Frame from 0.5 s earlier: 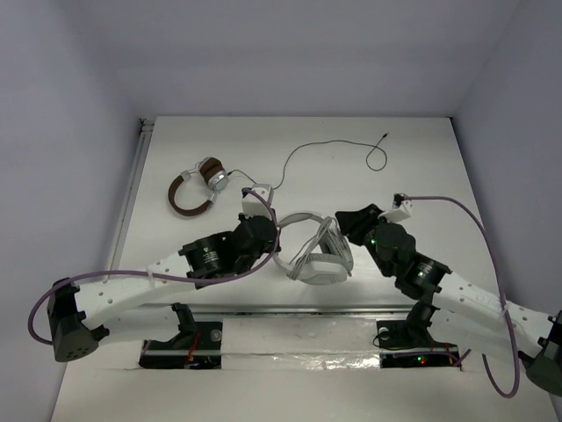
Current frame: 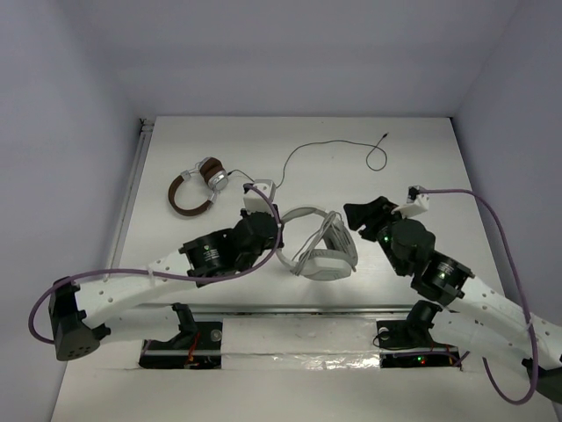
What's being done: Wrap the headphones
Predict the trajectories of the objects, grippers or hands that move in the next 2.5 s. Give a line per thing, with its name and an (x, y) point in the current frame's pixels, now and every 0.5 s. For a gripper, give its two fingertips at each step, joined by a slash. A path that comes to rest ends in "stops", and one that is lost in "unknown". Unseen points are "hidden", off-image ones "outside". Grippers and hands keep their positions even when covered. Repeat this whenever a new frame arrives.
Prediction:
white headphones with cable: (318, 244) (332, 234) (338, 225) (332, 219) (327, 220) (325, 220)
robot's left gripper: (278, 222)/(280, 222) (299, 216)/(301, 217) (301, 201)/(303, 201) (297, 202)/(302, 203) (286, 204)/(298, 204) (252, 183)/(279, 179)
robot's right gripper: (348, 202)/(362, 208) (368, 197)/(386, 205) (378, 195)/(397, 204) (369, 197)/(389, 205) (374, 197)/(394, 205) (419, 183)/(442, 199)

